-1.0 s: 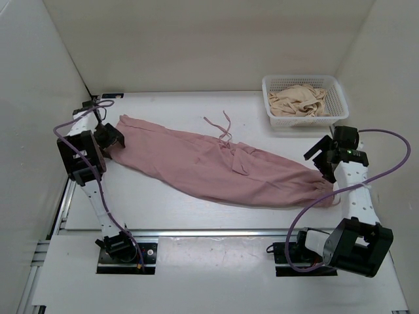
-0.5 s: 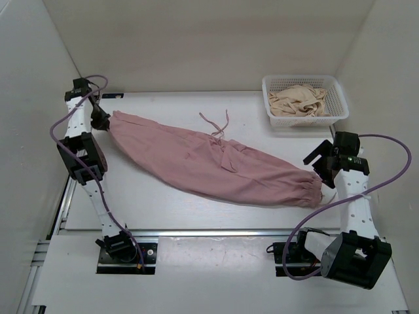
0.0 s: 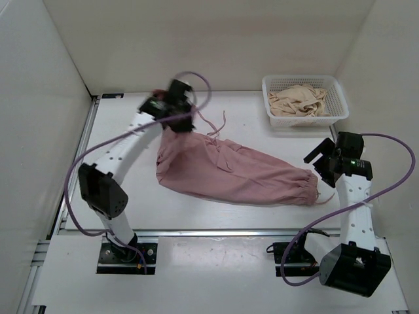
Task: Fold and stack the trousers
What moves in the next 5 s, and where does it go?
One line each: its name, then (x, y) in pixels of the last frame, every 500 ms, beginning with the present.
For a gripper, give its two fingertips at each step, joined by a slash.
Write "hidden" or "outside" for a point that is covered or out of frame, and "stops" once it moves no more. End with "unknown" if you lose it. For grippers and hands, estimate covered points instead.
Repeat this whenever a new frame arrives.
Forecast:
pink trousers: (230, 170) (232, 171) (233, 169) (233, 169) (233, 170) (234, 171) (232, 171) (232, 171) (223, 168) (202, 162) (212, 166)
robot's left gripper: (187, 130)/(191, 130) (201, 146)/(201, 146) (221, 166)/(238, 176) (219, 166)/(231, 172) (226, 162)/(226, 162) (219, 165)/(222, 166) (187, 139)/(209, 142) (157, 157)/(175, 153) (161, 158)/(161, 158) (155, 119)/(155, 119) (226, 143)/(228, 143)

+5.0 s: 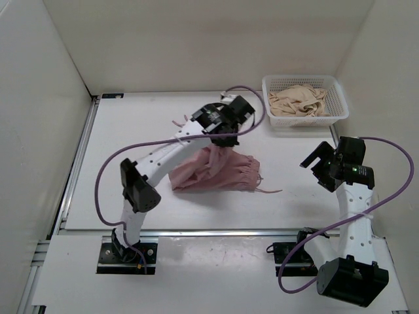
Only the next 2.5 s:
pink trousers: (213, 166) (221, 169) (220, 169) (216, 170) (200, 174) (200, 174)
robot's left gripper: (226, 143)/(228, 143) (207, 137)/(225, 136) (186, 155)/(186, 155) (183, 184)/(183, 184) (157, 142)/(180, 137) (130, 139)/(155, 131)
robot's right gripper: (302, 165)/(319, 180) (288, 165)/(304, 179) (257, 163)/(257, 163) (248, 170)/(248, 170) (235, 147)/(257, 149) (289, 146)/(315, 155)

